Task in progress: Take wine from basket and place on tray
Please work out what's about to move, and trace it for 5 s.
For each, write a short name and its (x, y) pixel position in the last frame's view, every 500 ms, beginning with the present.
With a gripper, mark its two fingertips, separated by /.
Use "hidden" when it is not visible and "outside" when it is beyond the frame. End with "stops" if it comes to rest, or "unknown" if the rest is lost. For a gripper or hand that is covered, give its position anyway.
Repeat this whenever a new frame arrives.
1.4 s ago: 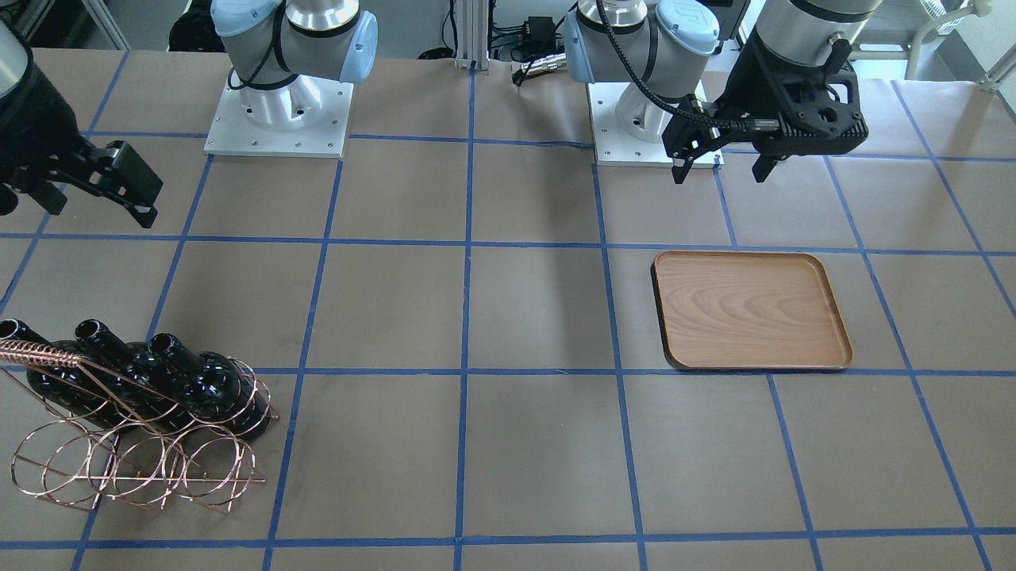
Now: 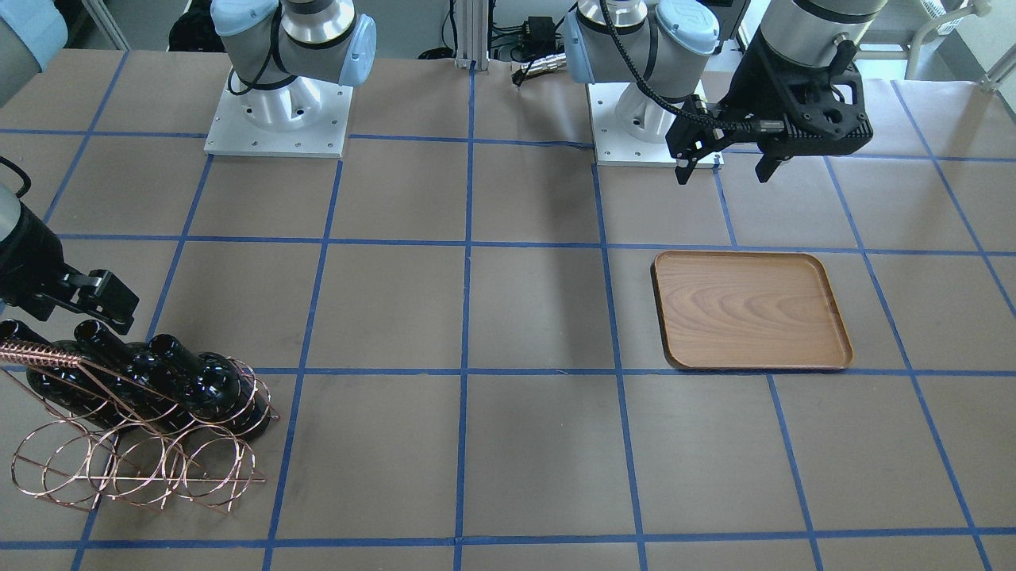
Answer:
dark wine bottle: (144, 382) (144, 382) (144, 382) (144, 382) (130, 354) (114, 323) (127, 274) (185, 204) (376, 222) (503, 235) (518, 240)
robot's right gripper: (124, 325)/(50, 311) (132, 339)/(60, 328) (137, 344)/(73, 337) (125, 343)/(91, 340) (123, 342)/(95, 340) (91, 304)/(60, 302) (63, 192)/(27, 189) (158, 130)/(126, 124) (394, 156)/(367, 149) (533, 187)/(511, 180) (550, 198)/(528, 191)

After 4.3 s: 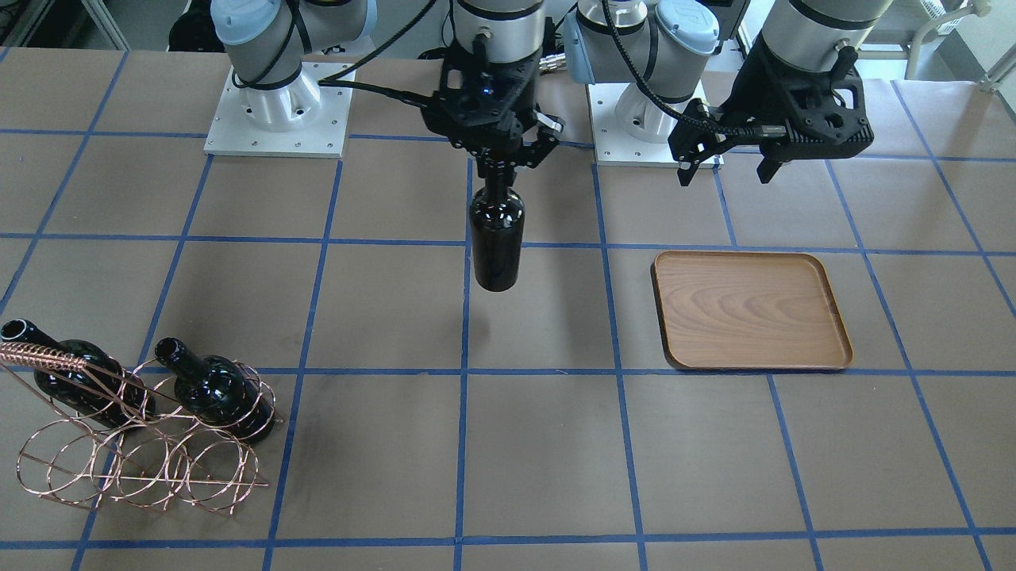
dark wine bottle: (497, 233) (512, 238) (527, 243) stops
robot's left gripper: (758, 178)/(686, 180) (762, 177)/(689, 180) (764, 177)/(691, 181) (764, 177)/(691, 181) (764, 177)/(691, 181) (764, 181)/(690, 184) (741, 185)/(670, 189) (661, 177)/(590, 174) (597, 173)/(530, 168) (563, 195)/(500, 187) (556, 207)/(500, 199)
robot's right gripper: (505, 179)/(481, 173) (548, 196)/(527, 189) (550, 200)/(529, 193) (548, 203)/(527, 196) (559, 206)/(517, 192) (536, 207)/(466, 193) (323, 179)/(236, 171) (265, 153)/(173, 146) (269, 173)/(178, 173) (266, 186)/(173, 186) (268, 189)/(175, 189)

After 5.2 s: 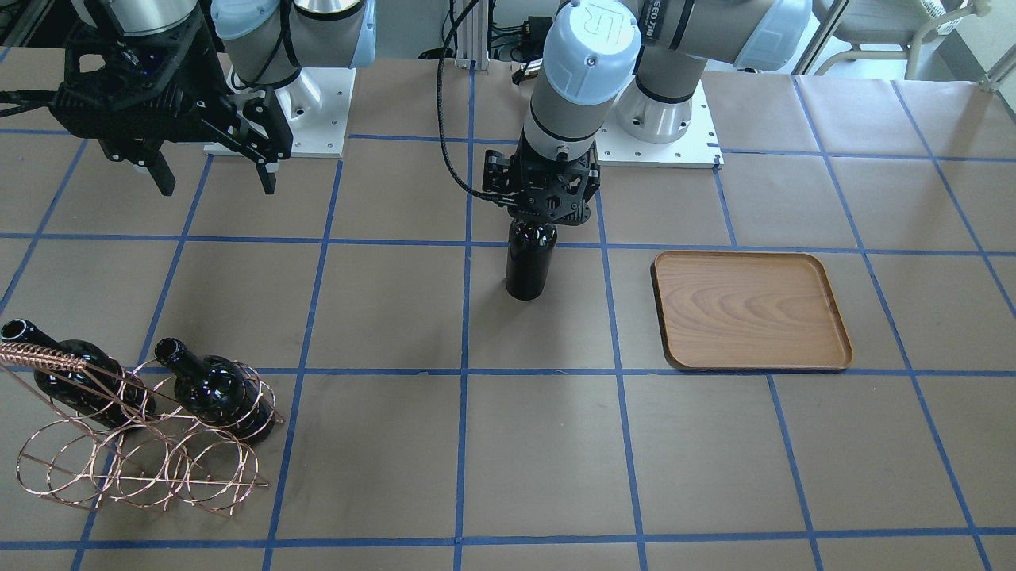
robot's left gripper: (555, 205)/(503, 199) (553, 197)/(511, 192) (539, 192)/(526, 191) (537, 186)/(533, 186) (558, 188)/(511, 184) (559, 194)/(511, 190) (545, 192)/(525, 191) (537, 187)/(535, 187) (553, 184)/(519, 182) (565, 194)/(506, 191) (563, 195)/(510, 193)

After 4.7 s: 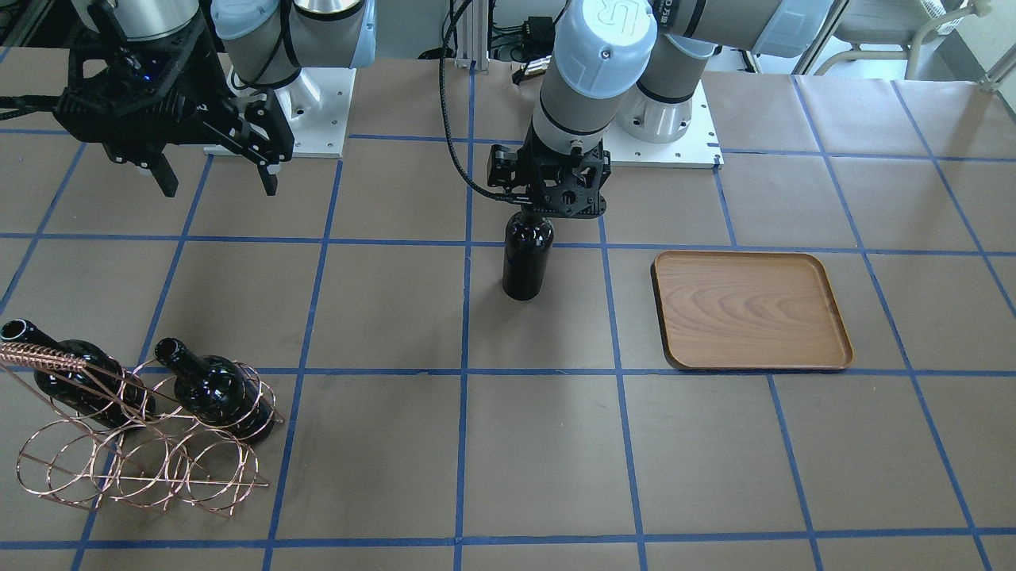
dark wine bottle: (527, 251) (526, 250) (526, 249) (565, 252) (645, 258) (724, 263) (772, 270) (778, 277) stops
robot's left gripper: (565, 195)/(508, 192) (558, 196)/(515, 194) (550, 197)/(521, 196) (547, 196)/(525, 196) (614, 193)/(591, 193) (751, 201)/(726, 202) (823, 211)/(801, 209) (833, 227)/(811, 225) (841, 236)/(809, 233) (891, 216)/(826, 221) (846, 207)/(771, 215)

